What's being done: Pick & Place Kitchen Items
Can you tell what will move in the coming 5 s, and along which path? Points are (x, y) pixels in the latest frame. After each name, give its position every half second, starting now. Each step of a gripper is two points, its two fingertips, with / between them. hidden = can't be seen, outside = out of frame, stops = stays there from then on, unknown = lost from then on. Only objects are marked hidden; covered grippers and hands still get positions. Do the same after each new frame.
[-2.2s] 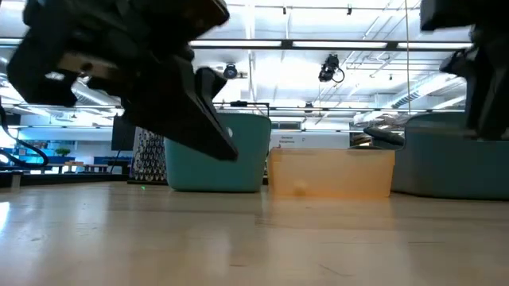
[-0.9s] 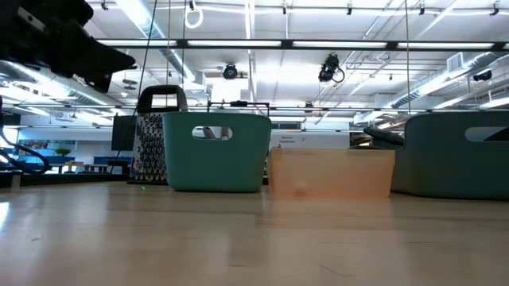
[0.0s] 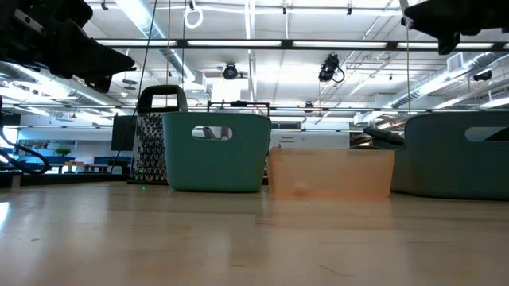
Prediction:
metal table knife: (404, 6) hidden (332, 35) (344, 106) (337, 141) (332, 146) hidden hidden hidden hidden hidden
robot's right gripper: (404, 12)/(401, 18) outside (357, 40)/(360, 43) (363, 100)/(367, 101) (356, 137)/(360, 137) (349, 140)/(355, 141) (331, 146)/(338, 148) (351, 178)/(359, 179) (352, 187)/(361, 188) (345, 185)/(361, 188) (297, 102)/(305, 108)

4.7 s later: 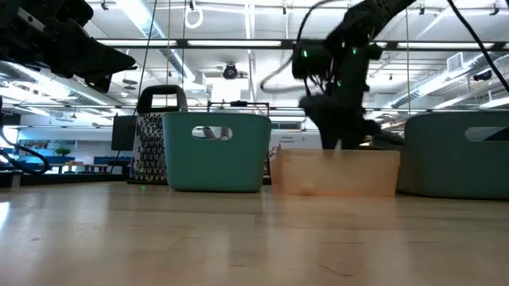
robot's left gripper: (134, 63)/(133, 62) (135, 56)/(134, 55) (145, 32)/(145, 32) (126, 31)/(126, 31) (130, 52)/(130, 52) (131, 67)/(131, 67) (128, 65)/(128, 65) (129, 71)/(129, 71) (130, 71)/(130, 71) (130, 71)/(130, 71) (128, 68)/(127, 68)
robot's right gripper: (331, 168)/(346, 171) (291, 33)/(292, 38) outside outside outside (409, 18)/(409, 18) (395, 56)/(395, 56) (391, 61)/(391, 61) (396, 51)/(396, 51) (400, 52)/(400, 52) (400, 48)/(399, 50)

